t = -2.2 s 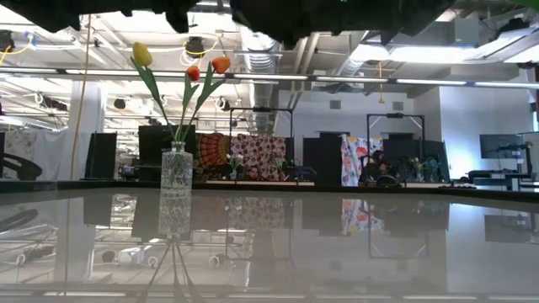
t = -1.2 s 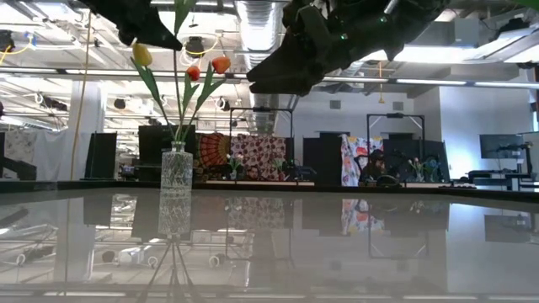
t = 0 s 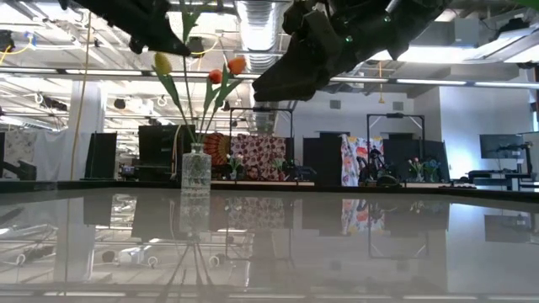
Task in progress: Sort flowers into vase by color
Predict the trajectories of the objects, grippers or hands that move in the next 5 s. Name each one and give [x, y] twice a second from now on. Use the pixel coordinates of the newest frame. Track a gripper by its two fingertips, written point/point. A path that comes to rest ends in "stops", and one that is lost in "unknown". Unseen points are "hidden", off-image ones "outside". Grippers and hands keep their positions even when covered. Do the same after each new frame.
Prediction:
yellow tulip: [188, 29] [185, 29] [175, 36] [173, 39] [178, 48] [179, 49] [178, 50] [182, 60] [189, 71] [196, 81] [199, 84]
robot's left gripper: [190, 56]/[190, 56] [193, 43]/[193, 43] [185, 66]/[185, 66] [181, 69]/[181, 69] [183, 77]/[183, 77] [186, 76]/[186, 76] [186, 83]/[186, 83] [183, 94]/[183, 94] [184, 95]/[184, 95] [194, 119]/[194, 119] [194, 124]/[194, 124]
robot's right gripper: [253, 87]/[254, 98] [253, 88]/[254, 99] [253, 88]/[254, 99] [252, 87]/[254, 98] [250, 83]/[252, 94] [250, 83]/[252, 94] [250, 82]/[252, 94] outside/[252, 1] outside/[262, 0] outside outside

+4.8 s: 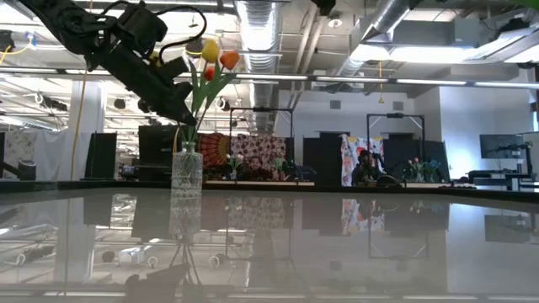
yellow tulip: [200, 87] [198, 81] [191, 78] stops
robot's left gripper: [195, 125]/[195, 125] [191, 118]/[195, 119] [177, 119]/[181, 117] [176, 92]/[172, 87] [156, 15]/outside [155, 69]/[143, 57] [155, 71]/[142, 58] [152, 80]/[141, 67] [146, 91]/[140, 80] [146, 93]/[140, 83] [144, 95]/[138, 86]
robot's right gripper: outside outside outside outside outside/[318, 25] [356, 14]/[352, 33] [374, 70]/[374, 85] [397, 77]/[393, 96] [415, 84]/[409, 101] [415, 89]/[411, 104] [417, 88]/[413, 94]

